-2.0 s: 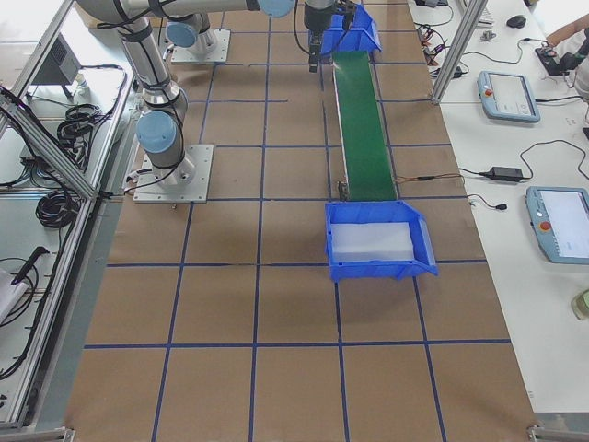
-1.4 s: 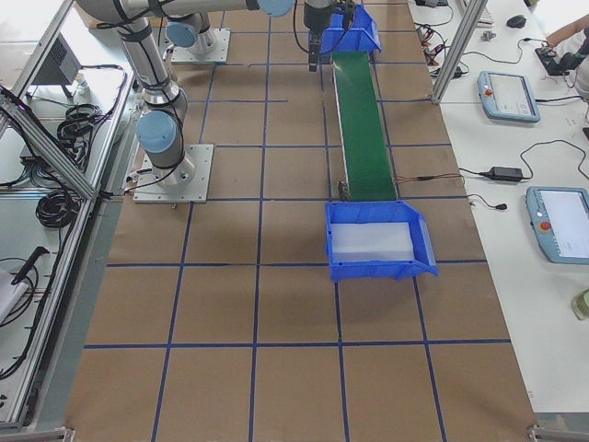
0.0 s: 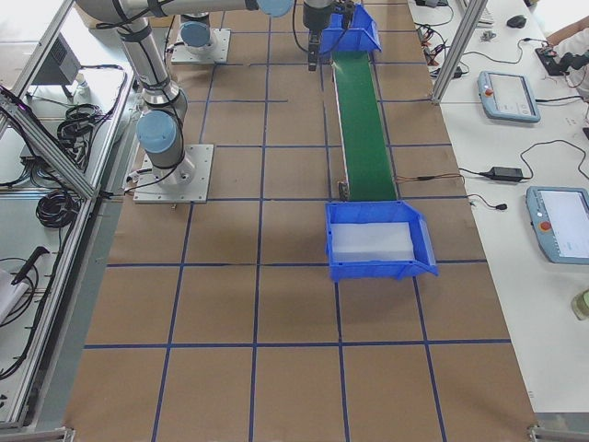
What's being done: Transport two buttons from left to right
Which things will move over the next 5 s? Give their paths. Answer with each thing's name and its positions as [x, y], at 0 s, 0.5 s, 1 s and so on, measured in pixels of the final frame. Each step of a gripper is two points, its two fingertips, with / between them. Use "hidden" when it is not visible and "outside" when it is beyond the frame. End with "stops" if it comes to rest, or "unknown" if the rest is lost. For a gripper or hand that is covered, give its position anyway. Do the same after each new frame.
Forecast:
right gripper: [344, 28]/[344, 24] [344, 28]/[344, 24] [344, 28]/[344, 24] [344, 28]/[344, 24] [345, 30]/[345, 26] [349, 37]/[349, 33] [352, 44]/[352, 40] [354, 52]/[354, 48] [353, 61]/[353, 57] [354, 50]/[354, 45] [356, 39]/[356, 34]

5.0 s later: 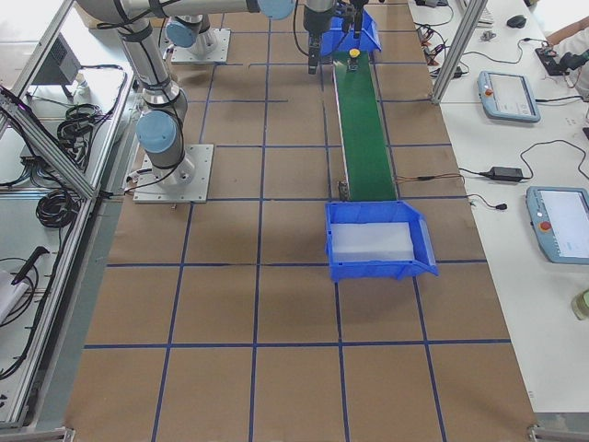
yellow push button: [353, 59] [354, 61] [354, 64] [355, 66] [355, 68] [355, 70] [355, 71] [355, 73] [356, 76] [356, 78] [357, 80]
left gripper: [312, 74]/[313, 69] [313, 74]/[314, 69] [314, 74]/[315, 69] [317, 75]/[318, 70] [321, 77]/[322, 72] [323, 78]/[324, 73] [323, 78]/[324, 73] [323, 79]/[324, 74] [326, 84]/[326, 78] [328, 88]/[328, 82] [330, 93]/[330, 87]
right gripper: [356, 39]/[356, 34] [353, 35]/[353, 31] [349, 31]/[349, 28] [350, 32]/[350, 28] [353, 35]/[353, 30] [355, 36]/[355, 32] [355, 37]/[355, 32] [355, 38]/[355, 33] [357, 44]/[357, 40] [358, 51]/[358, 46] [359, 57]/[359, 53]

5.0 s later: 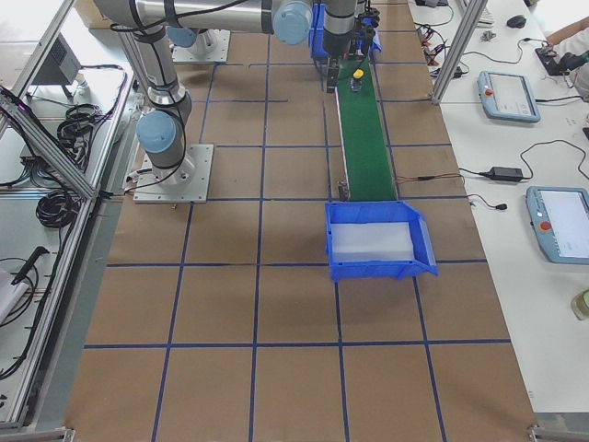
left gripper: [330, 93]/[330, 87] [330, 93]/[330, 87] [330, 91]/[331, 85] [330, 90]/[331, 84] [339, 99]/[339, 93] [348, 111]/[348, 104] [357, 122]/[357, 115] stops
right gripper: [359, 57]/[359, 52] [357, 60]/[357, 55] [355, 50]/[355, 45] [354, 38]/[354, 34] outside outside outside outside outside outside outside

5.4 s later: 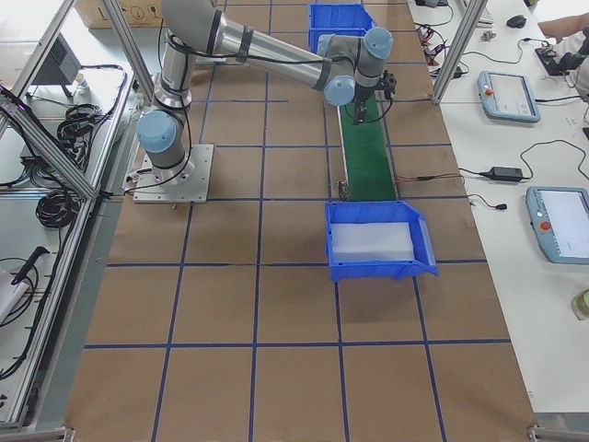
yellow push button: [360, 111] [360, 113] [361, 115] [361, 116] [361, 117] [361, 119] [362, 121] [362, 123] [362, 125] stops

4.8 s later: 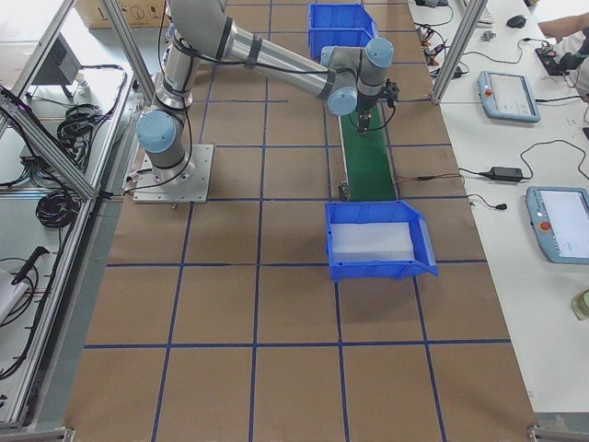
yellow push button: [363, 128] [364, 130] [367, 130] [374, 129] [382, 157] [383, 194] [378, 218] [373, 241] stops
left gripper: [362, 133]/[362, 126] [363, 135]/[363, 128] [367, 136]/[367, 130] [375, 136]/[375, 130] [382, 164]/[382, 158] [385, 203]/[385, 196] [382, 227]/[381, 219] [379, 252]/[377, 243] [386, 251]/[384, 242] [392, 239]/[391, 229] [390, 189]/[388, 180]

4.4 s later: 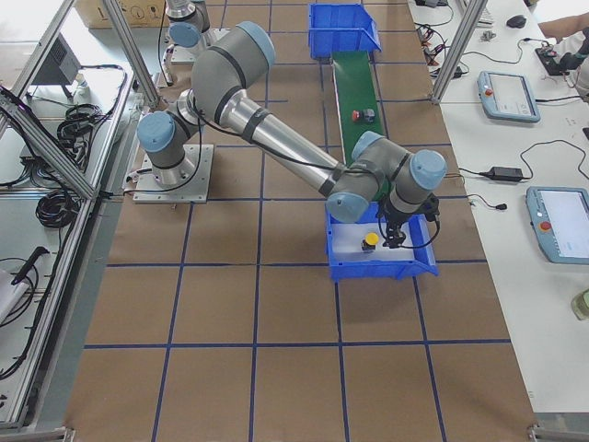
red push button: [364, 115] [364, 118] [364, 120] [365, 123] [367, 125] [371, 129] [381, 144] [389, 168] [395, 204] [396, 219] [394, 227]
left gripper: [393, 248]/[391, 238] [390, 198]/[388, 189] [387, 148]/[385, 140] [384, 122]/[382, 115] [379, 126]/[378, 120] [377, 132]/[376, 127] [387, 148]/[386, 142] [396, 173]/[395, 166] [403, 209]/[401, 202] [405, 224]/[403, 217] [403, 233]/[401, 225]

